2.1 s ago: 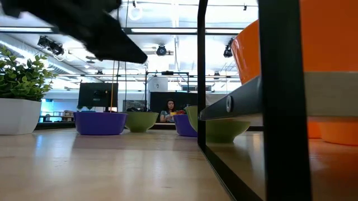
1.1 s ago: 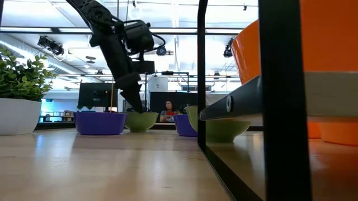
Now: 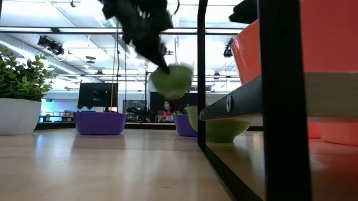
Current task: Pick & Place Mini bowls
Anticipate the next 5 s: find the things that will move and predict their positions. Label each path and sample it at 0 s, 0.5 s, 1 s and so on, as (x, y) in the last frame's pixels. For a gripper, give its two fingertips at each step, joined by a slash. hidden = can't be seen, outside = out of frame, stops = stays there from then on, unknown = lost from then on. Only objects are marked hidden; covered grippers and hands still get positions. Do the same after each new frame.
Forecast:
green bowl: (172, 82) (182, 63) (191, 44) (235, 37) hidden hidden hidden hidden hidden hidden hidden
robot's left gripper: (169, 72)/(169, 72) (181, 32)/(181, 32) (182, 32)/(182, 32) (184, 26)/(181, 22) (173, 28)/(170, 25) (167, 47)/(164, 46) stops
robot's right gripper: (232, 16)/(228, 23) (217, 17)/(208, 23) (208, 34)/(203, 36) (246, 29)/(246, 29) outside outside outside outside outside outside outside

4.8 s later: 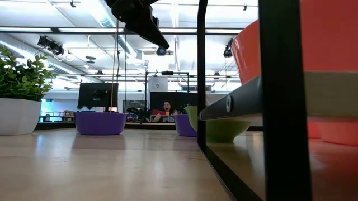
robot's left gripper: (168, 48)/(165, 46) (168, 48)/(165, 46) (167, 48)/(165, 46) (167, 48)/(165, 46) (162, 53)/(159, 50) (154, 61)/(152, 56) (144, 69)/(144, 65) (143, 71)/(142, 67) (142, 71)/(141, 66) (142, 71)/(140, 65) (140, 69)/(139, 64)
robot's right gripper: outside outside outside outside (332, 8)/(332, 8) (212, 41)/(212, 42) (204, 89)/(207, 90) (203, 112)/(207, 113) (208, 121)/(211, 121) (210, 116)/(210, 116) (268, 59)/(268, 59)

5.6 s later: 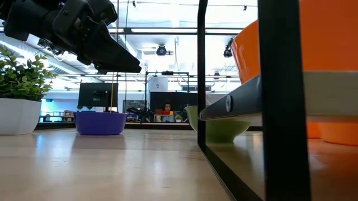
robot's right gripper: outside outside outside outside outside outside/(302, 14) (220, 26)/(219, 31) (251, 84)/(256, 86) (270, 117)/(278, 116) (277, 127)/(280, 126) (278, 100)/(278, 100)

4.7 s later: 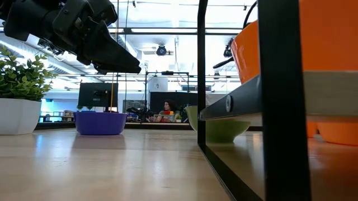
orange bowl: (302, 124) hidden hidden (299, 8) (299, 16) (299, 17) (300, 22) (302, 38) (297, 47) stops
orange bowl: (308, 47) (308, 47) (308, 47) (308, 47) (308, 47) (308, 47) (307, 48) (305, 49) (297, 52) stops
robot's right gripper: (279, 126)/(280, 126) (283, 64)/(283, 64) outside outside outside outside outside outside outside/(331, 12) outside (235, 15)/(237, 19)

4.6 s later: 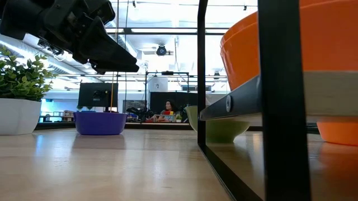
green bowl: (218, 124) (218, 124) (218, 124) (218, 124) (218, 124) (218, 124) (218, 124) (214, 123) (211, 123) (208, 120) (205, 117)
robot's left gripper: (138, 69)/(136, 62) (139, 68)/(136, 62) (139, 68)/(137, 62) (139, 68)/(137, 62) (139, 68)/(138, 63) (141, 70)/(141, 65) (141, 72)/(140, 67) stops
robot's right gripper: outside (237, 31)/(241, 33) (239, 22)/(241, 21) (217, 5)/(217, 5) (252, 42)/(252, 42) (258, 78)/(247, 78) (261, 114)/(244, 109) (249, 114)/(240, 111) (244, 115)/(236, 112) (239, 122)/(234, 120) (236, 119)/(235, 118)

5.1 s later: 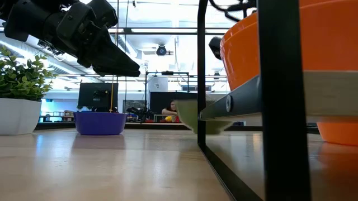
robot's right gripper: (234, 115)/(233, 115) (243, 75)/(242, 75) (324, 30)/(324, 30) outside outside outside outside outside outside outside outside

